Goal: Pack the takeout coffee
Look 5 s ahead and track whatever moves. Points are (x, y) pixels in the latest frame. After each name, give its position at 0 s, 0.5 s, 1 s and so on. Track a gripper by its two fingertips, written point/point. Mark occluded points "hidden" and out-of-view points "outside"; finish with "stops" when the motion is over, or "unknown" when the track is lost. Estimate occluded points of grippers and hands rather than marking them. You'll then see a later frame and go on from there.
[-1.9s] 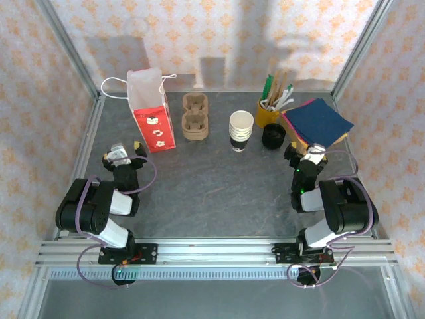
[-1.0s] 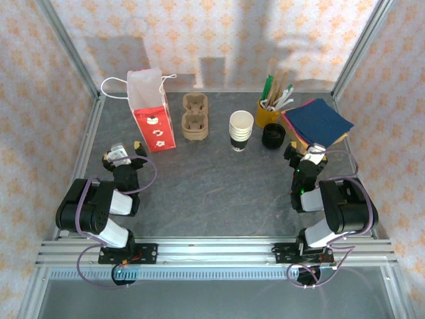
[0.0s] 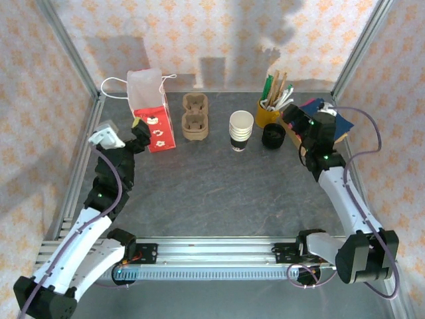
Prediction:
black and white paper cup: (241, 125) (241, 125) (241, 125) (241, 125) (240, 125) (240, 125) (239, 110) (228, 127) (215, 164) (218, 171) (218, 171)
robot's left gripper: (111, 130)/(136, 119) (128, 145)/(152, 135) (136, 143)/(159, 134) (137, 145)/(160, 137) stops
robot's right gripper: (291, 108)/(310, 122) (245, 111)/(264, 118) (249, 121)/(259, 124) (250, 122)/(255, 124) (250, 121)/(254, 122) (251, 121)/(253, 122) (253, 107)/(253, 107) (243, 109)/(243, 109) (229, 164)/(229, 164) stops

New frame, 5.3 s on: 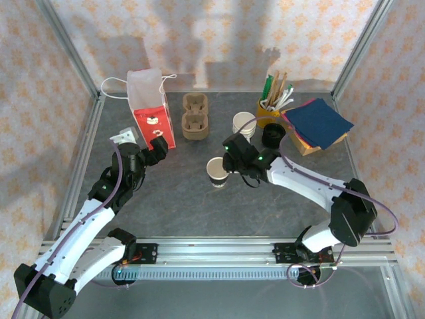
robot's right gripper: (227, 161)/(234, 162) (249, 128)/(259, 131) (283, 129)/(291, 133) (284, 134)/(292, 138) (282, 127)/(288, 130) (283, 132)/(285, 133) (285, 131)/(286, 131) (284, 134)/(286, 135) (283, 132)/(287, 134) (282, 130)/(286, 132) (283, 128)/(285, 129)

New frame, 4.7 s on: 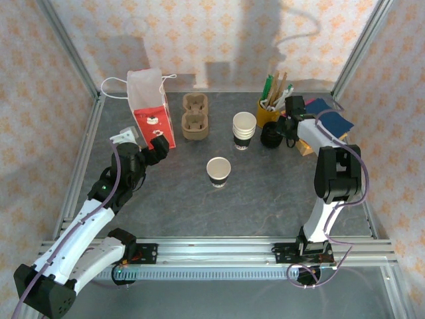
black plastic lid: (273, 131) (272, 132) (272, 132) (272, 131) (276, 126) (274, 123) (257, 128) (239, 134) (229, 137) (210, 135) (204, 137)
robot's left gripper: (140, 147)/(161, 137) (141, 147)/(162, 138) (141, 147)/(162, 138) (141, 147)/(162, 138) (141, 147)/(162, 138) (150, 135)/(171, 126) (207, 130)/(224, 123) (222, 136)/(235, 127) (227, 137)/(230, 134) (207, 134)/(210, 131) (201, 138)/(202, 134)
robot's right gripper: (282, 130)/(285, 132) (283, 128)/(285, 129) (282, 128)/(286, 129) (282, 130)/(285, 131) (283, 130)/(285, 131) (295, 123)/(297, 124) (265, 131)/(267, 131) (241, 138)/(243, 139) (238, 135)/(243, 136) (237, 128)/(248, 122) (215, 151)/(221, 138)

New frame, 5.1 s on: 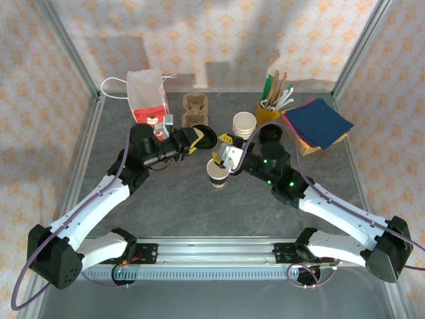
black plastic lid: (204, 137) (204, 137) (204, 137) (205, 138) (203, 129) (215, 134) (223, 156) (224, 166) (223, 168) (221, 167) (219, 167)
robot's left gripper: (201, 138)/(202, 134) (202, 137)/(203, 133) (202, 138)/(203, 134) (202, 141)/(204, 132) (170, 129)/(182, 116) (168, 141)/(183, 132) (177, 150)/(192, 142) (180, 151)/(194, 142) stops
robot's right gripper: (214, 152)/(220, 138) (212, 151)/(215, 141) (212, 149)/(215, 142) (214, 146)/(214, 146) (215, 137)/(215, 137) (225, 132)/(225, 132) (233, 164)/(233, 164) (232, 165)/(232, 165) (231, 168)/(233, 170) (231, 169)/(233, 171) (229, 172)/(233, 175)

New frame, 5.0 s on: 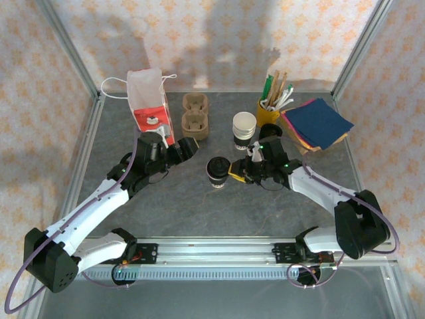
robot's left gripper: (181, 152)/(196, 144) (181, 152)/(196, 144) (181, 152)/(196, 144) (180, 152)/(195, 144) (189, 161)/(206, 155) (195, 166)/(211, 160) (198, 169)/(212, 165) (199, 171)/(212, 167) (199, 171)/(212, 167) (198, 168)/(212, 164) (179, 148)/(194, 143)
robot's right gripper: (229, 172)/(233, 175) (231, 164)/(237, 167) (224, 165)/(231, 168) (222, 165)/(229, 167) (226, 159)/(235, 162) (227, 161)/(236, 164) (225, 163)/(234, 166) (225, 164)/(233, 167) (225, 165)/(233, 168) (226, 163)/(235, 165) (221, 151)/(235, 153)

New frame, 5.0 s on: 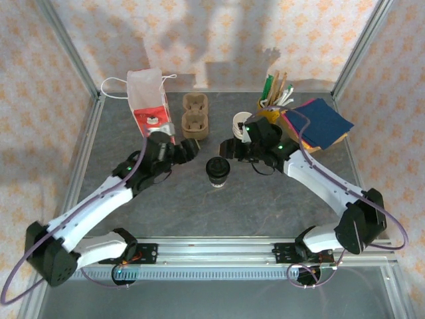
black and white paper cup: (218, 172) (218, 172) (218, 172) (218, 172) (217, 172) (215, 172) (225, 169) (256, 163) (279, 160) (287, 159) (295, 158)
black plastic lid: (218, 167) (218, 167) hidden hidden hidden hidden hidden hidden hidden hidden (301, 153)
robot's left gripper: (180, 149)/(195, 144) (149, 148)/(164, 139) (150, 151)/(165, 142) (150, 152)/(165, 143) (151, 154)/(167, 145) (152, 154)/(168, 145) (153, 154)/(168, 145) (153, 154)/(168, 145) (155, 155)/(171, 146) stops
robot's right gripper: (222, 151)/(235, 153) (214, 160)/(236, 159) (207, 167)/(230, 163) (209, 170)/(229, 166) (208, 170)/(227, 165) (206, 169)/(224, 164) (212, 167)/(229, 163) (252, 158)/(270, 159) (281, 150)/(298, 155) (294, 148)/(312, 155) (293, 141)/(316, 150)

